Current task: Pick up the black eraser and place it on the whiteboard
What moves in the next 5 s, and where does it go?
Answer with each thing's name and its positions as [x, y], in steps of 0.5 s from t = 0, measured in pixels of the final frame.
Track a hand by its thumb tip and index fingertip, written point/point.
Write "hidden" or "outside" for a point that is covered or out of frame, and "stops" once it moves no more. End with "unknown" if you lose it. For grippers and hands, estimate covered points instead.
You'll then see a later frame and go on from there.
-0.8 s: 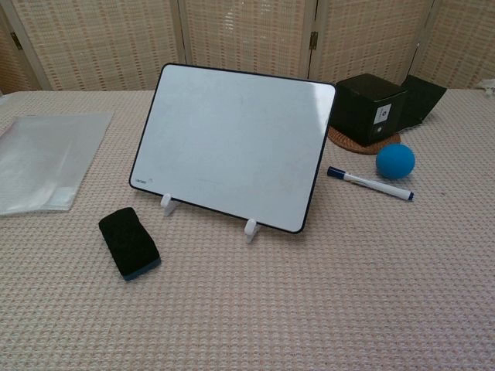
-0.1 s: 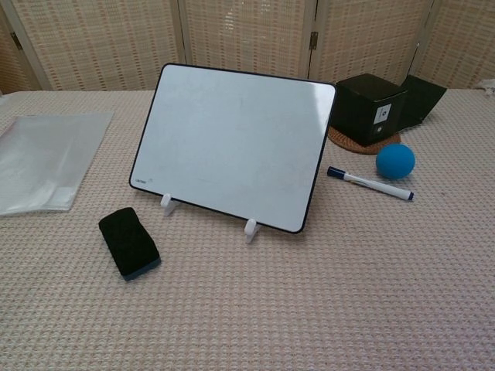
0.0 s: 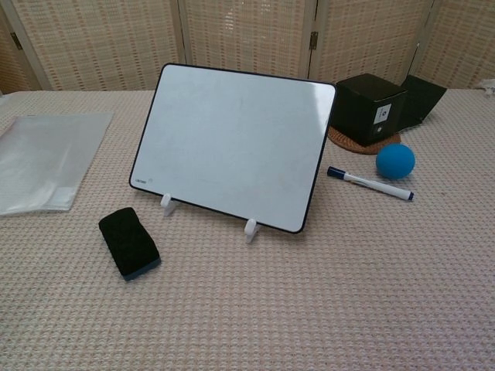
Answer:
black eraser: [129, 243] [129, 243] [129, 243] [129, 243] [129, 243] [120, 249] [116, 243] [159, 193] [203, 145] [210, 138] [216, 132]
silver robot hand: outside [9, 250]/[72, 202] [50, 256]/[112, 211] [80, 259]/[141, 216] [92, 263]/[152, 222] [96, 265]/[141, 235] [101, 257]/[136, 231] [149, 210]/[175, 177] [199, 166]/[215, 128] [206, 157]/[220, 121] [212, 150]/[228, 111]

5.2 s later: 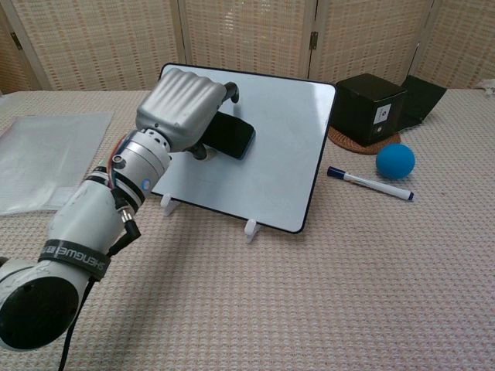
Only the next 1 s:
silver robot hand: [214, 151]/[234, 101] [205, 163]/[238, 86] [118, 180]/[152, 81]

